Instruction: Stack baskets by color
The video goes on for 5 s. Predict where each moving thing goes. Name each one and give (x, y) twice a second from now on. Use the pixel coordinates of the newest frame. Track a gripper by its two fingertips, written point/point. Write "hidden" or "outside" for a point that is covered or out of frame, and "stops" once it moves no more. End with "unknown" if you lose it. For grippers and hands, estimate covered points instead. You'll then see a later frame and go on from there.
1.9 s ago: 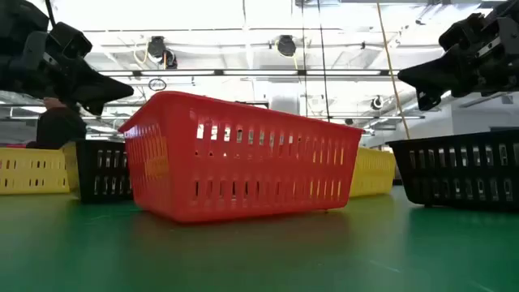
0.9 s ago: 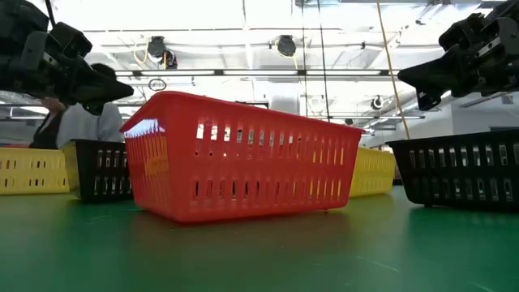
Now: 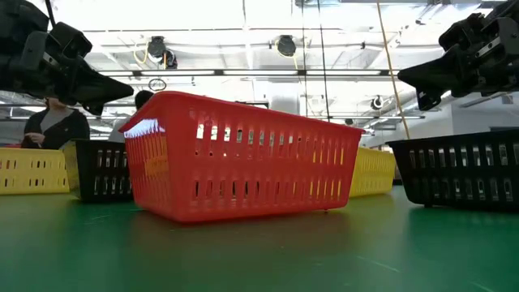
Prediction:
robot's left gripper: (134, 93)/(133, 92) (135, 88)/(133, 87) (137, 63)/(135, 60) (140, 51)/(138, 45) (157, 62)/(162, 47) (172, 109)/(178, 110) (175, 116)/(180, 118) (176, 116)/(181, 118) (177, 116)/(183, 117) (161, 127)/(167, 130) (174, 145)/(182, 147)
robot's right gripper: (400, 97)/(400, 98) (400, 69)/(399, 70) (386, 85)/(382, 93) (338, 89)/(340, 95) (312, 117)/(316, 115) (342, 139)/(344, 134) (354, 162)/(355, 155) (357, 166)/(359, 159) stops

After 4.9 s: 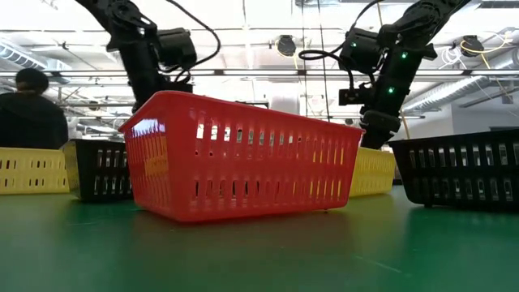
red plastic basket: hidden hidden hidden (223, 91) (243, 92) (277, 94) (296, 105) (325, 116) (346, 123) (355, 131) (355, 139)
robot's left gripper: (168, 147)/(175, 150) (177, 160)/(185, 164) (178, 164)/(178, 165) (194, 105)/(194, 105) (234, 98)/(234, 98) (264, 87)/(264, 87) (268, 74)/(269, 74) (248, 30)/(250, 25) (253, 8)/(251, 0) outside outside
robot's right gripper: (357, 166)/(359, 159) (359, 167)/(361, 160) (360, 167)/(360, 160) (330, 122)/(327, 113) (298, 63)/(293, 54) (295, 104)/(290, 94) (312, 116)/(312, 116) (350, 126)/(350, 125) (375, 127)/(375, 127) (374, 134)/(374, 134) (376, 144)/(376, 144)

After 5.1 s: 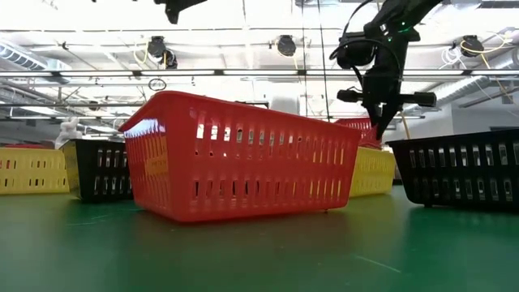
red plastic basket: (354, 140) (358, 144) (360, 152) (362, 159) (365, 166) (365, 169) (365, 169) (365, 169) hidden hidden hidden
robot's left gripper: outside (204, 18)/(204, 8) (202, 24)/(203, 14) (199, 29)/(199, 19) (199, 28)/(199, 18) (199, 29)/(199, 18) (198, 30)/(199, 20) (195, 36)/(196, 26) (195, 37)/(195, 27) (203, 49)/(204, 40) (218, 43)/(223, 33)
robot's right gripper: (376, 146)/(376, 146) (378, 143)/(378, 143) (380, 134)/(380, 134) (390, 155)/(390, 155) (378, 159)/(375, 158) (375, 140)/(370, 138) (396, 159)/(392, 159) (384, 176)/(381, 172) (369, 168)/(368, 164) (364, 119)/(365, 118) (325, 77)/(329, 79)

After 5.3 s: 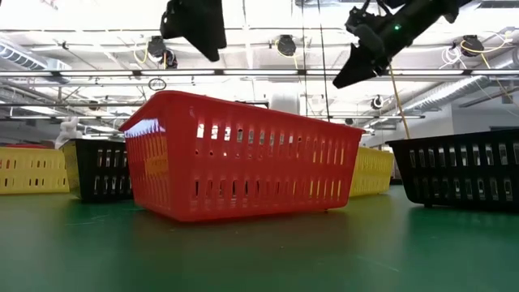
red plastic basket: (238, 157) (238, 157) (238, 157) (238, 157) (243, 158) (258, 152) (272, 124) (272, 120) (272, 122) (269, 116) (265, 108)
robot's left gripper: (216, 62)/(222, 51) (209, 105)/(212, 96) (227, 124)/(244, 107) (223, 152)/(241, 141) (237, 155)/(242, 151) (272, 125)/(273, 124) (270, 94)/(270, 93) (267, 96)/(268, 96) (267, 98)/(268, 98) (262, 82)/(263, 82) (258, 91)/(259, 90)
robot's right gripper: (333, 90)/(336, 92) (345, 86)/(348, 91) (347, 86)/(350, 92) (346, 85)/(350, 92) (347, 86)/(350, 92) (349, 89)/(352, 95) (353, 63)/(348, 75) (357, 30)/(343, 40) (348, 7)/(335, 17) (340, 0)/(325, 11) (308, 42)/(289, 43)

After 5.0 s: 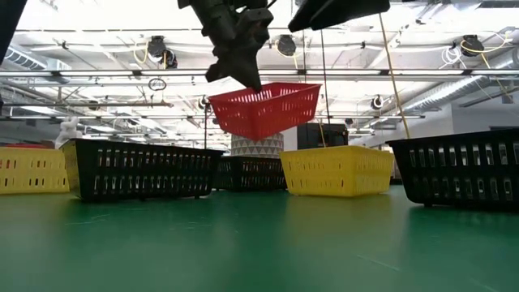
red plastic basket: (265, 108) (274, 97) (275, 92) (289, 99) (308, 107) (327, 116) (334, 132) (336, 145) (337, 148) hidden hidden
robot's left gripper: (258, 91)/(259, 90) (265, 83)/(266, 83) (268, 78)/(269, 77) (267, 66)/(269, 62) (258, 28)/(261, 14) (259, 6)/outside (262, 1)/outside (263, 2)/outside outside outside outside
robot's right gripper: (308, 42)/(289, 43) (304, 80)/(287, 70) (312, 99)/(296, 90) (311, 102)/(310, 102) (330, 117)/(330, 117) (352, 118)/(352, 118) (359, 135)/(359, 135) (362, 147)/(362, 147) (363, 145)/(363, 145) (356, 152)/(356, 152) (356, 161)/(352, 160)

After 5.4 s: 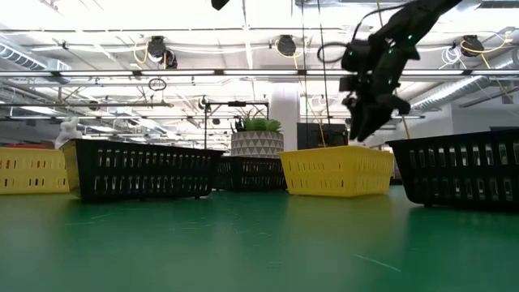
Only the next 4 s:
robot's left gripper: outside outside outside (294, 13)/(297, 1) (285, 18)/(288, 4) (288, 23)/(289, 8) (287, 8)/outside stops
robot's right gripper: (355, 145)/(349, 143) (343, 131)/(343, 131) (333, 125)/(334, 131) (335, 88)/(332, 97) (335, 73)/(331, 83) (340, 62)/(333, 74) (343, 62)/(336, 74) (337, 68)/(332, 79) (333, 60)/(328, 70)

